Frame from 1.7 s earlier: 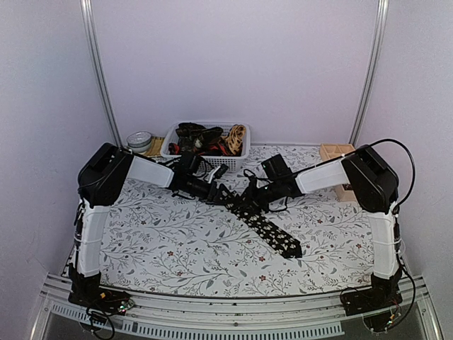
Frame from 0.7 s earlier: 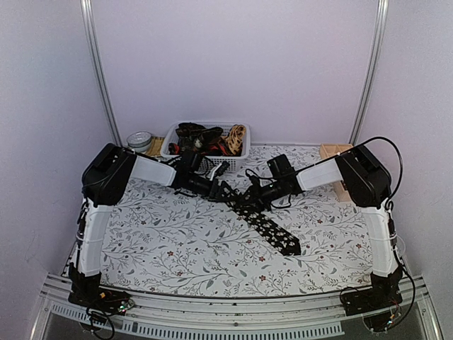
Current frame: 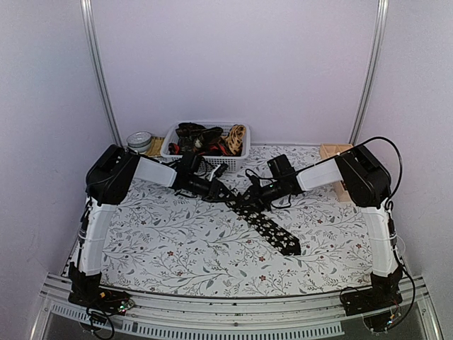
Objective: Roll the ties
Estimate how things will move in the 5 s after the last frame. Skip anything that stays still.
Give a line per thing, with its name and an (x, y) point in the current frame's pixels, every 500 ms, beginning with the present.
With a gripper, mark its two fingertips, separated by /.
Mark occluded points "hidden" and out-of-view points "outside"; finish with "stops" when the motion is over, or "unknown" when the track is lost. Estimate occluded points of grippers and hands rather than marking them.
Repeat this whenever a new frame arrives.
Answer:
black floral tie: (263, 225) (261, 218) (261, 215) (266, 217) (270, 218) stops
robot's left gripper: (232, 200)/(234, 199) (229, 197)/(232, 197) (227, 193)/(231, 194) (233, 189)/(238, 191) (237, 193)/(241, 197) (234, 191)/(238, 195) (234, 191)/(238, 194) (233, 189)/(237, 193) (237, 191)/(243, 195) (240, 192)/(251, 201) (242, 187)/(258, 201)
robot's right gripper: (238, 204)/(242, 208) (243, 200)/(252, 208) (262, 213)/(273, 217) (266, 216)/(275, 218) (267, 214)/(280, 216) (269, 216)/(281, 219) (270, 217)/(280, 220) (270, 217)/(280, 220) (270, 217)/(280, 220) (270, 217)/(281, 219) (269, 206)/(282, 209)

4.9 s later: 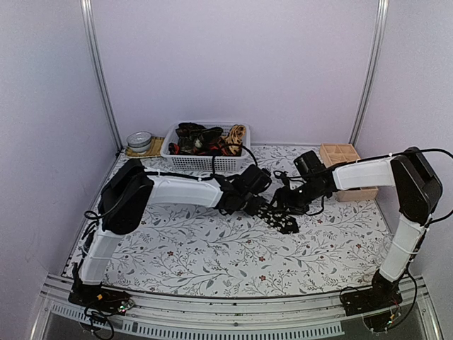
black floral tie: (273, 217) (268, 212) (265, 210) (265, 210) (264, 209) (263, 208) stops
robot's left gripper: (241, 189)/(257, 202) (237, 172)/(262, 186) (213, 176)/(231, 178) (221, 189)/(237, 190) (223, 188)/(239, 189) (230, 194)/(243, 193) (234, 195)/(245, 194) (238, 196)/(244, 195) (240, 195)/(243, 195) stops
robot's right gripper: (269, 209)/(283, 212) (265, 191)/(278, 196) (247, 181)/(258, 190) (244, 189)/(254, 196) (246, 194)/(251, 198) (249, 198)/(254, 202) (249, 199)/(253, 202) (248, 199)/(253, 202) (248, 198)/(253, 202) (252, 198)/(262, 204) (270, 207)/(278, 210)

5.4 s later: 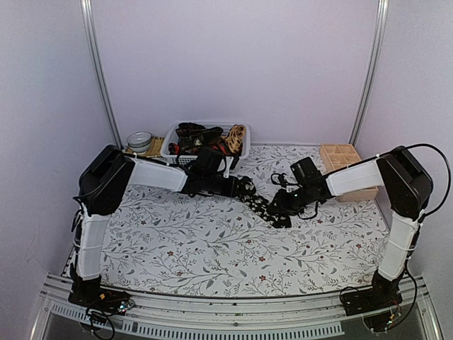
black floral tie: (261, 205) (264, 212) (267, 220) (269, 226) (270, 227) (265, 222) (261, 217) stops
robot's left gripper: (238, 188)/(243, 189) (243, 195)/(248, 197) (248, 199)/(252, 204) (253, 206)/(256, 212) (251, 203)/(259, 217) (245, 186)/(264, 210) (218, 175)/(235, 181) (223, 196)/(234, 195) (225, 193)/(235, 192) (230, 196)/(238, 194) (235, 197)/(241, 196)
robot's right gripper: (269, 211)/(276, 213) (267, 221)/(274, 222) (272, 217)/(282, 222) (279, 197)/(287, 206) (276, 201)/(285, 213) (264, 199)/(274, 214) (261, 189)/(270, 202) (252, 191)/(258, 199) (241, 189)/(246, 195) (242, 194)/(246, 200) (243, 195)/(248, 201)

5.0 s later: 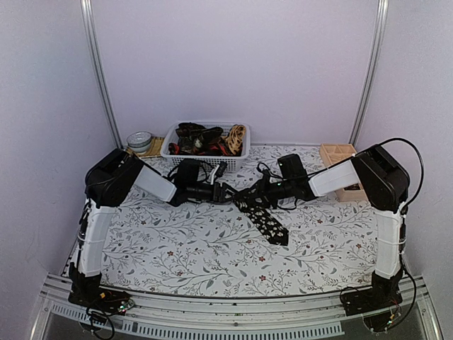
robot's right gripper: (243, 195)/(248, 201) (245, 196)/(249, 202) (244, 194)/(249, 201) (242, 192)/(248, 200) (245, 162)/(250, 169) (251, 182)/(255, 186) (252, 196)/(255, 200) (250, 204)/(253, 206) (249, 205)/(250, 206) stops

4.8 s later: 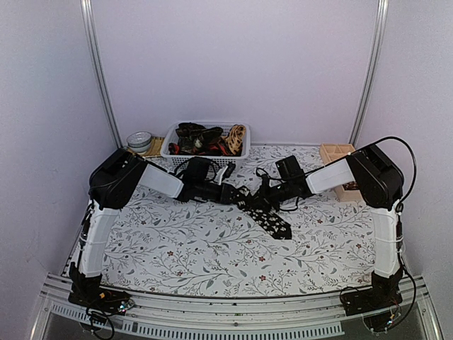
black floral tie: (263, 214) (265, 213) (269, 215) (269, 216) (267, 217) (271, 222) (273, 225) (274, 225) (276, 226) stops
robot's left gripper: (241, 199)/(244, 199) (242, 198)/(245, 199) (244, 198)/(248, 201) (244, 198)/(248, 201) (242, 196)/(246, 199) (249, 205)/(252, 209) (250, 206)/(253, 211) (250, 206)/(257, 215) (250, 206)/(261, 220) (256, 206)/(267, 223) (260, 204)/(272, 221)
robot's right gripper: (248, 203)/(249, 204) (247, 202)/(252, 206) (272, 192)/(279, 199) (281, 215)/(284, 217) (272, 223)/(275, 225) (271, 222)/(276, 225) (279, 214)/(286, 220) (282, 211)/(288, 218) (281, 209)/(286, 215) (277, 219)/(281, 224) (276, 218)/(280, 223)

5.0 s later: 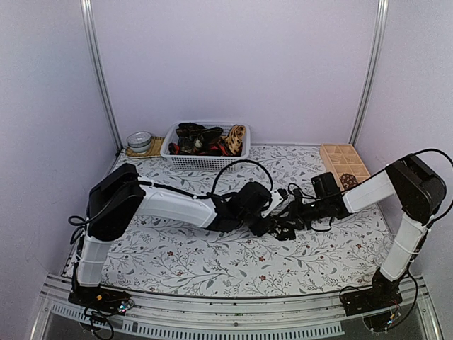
black floral tie: (279, 227) (275, 224) (269, 220) stops
robot's left gripper: (260, 204)/(272, 221) (258, 193)/(273, 209) (232, 178)/(249, 185) (236, 199)/(250, 204) (240, 199)/(253, 200) (235, 197)/(247, 208) (239, 193)/(241, 216) (243, 203)/(243, 222) (244, 206)/(245, 216) (244, 206)/(245, 212) (245, 206)/(247, 212)
robot's right gripper: (276, 218)/(280, 223) (272, 205)/(278, 212) (261, 198)/(270, 207) (261, 208)/(267, 213) (260, 212)/(264, 216) stops

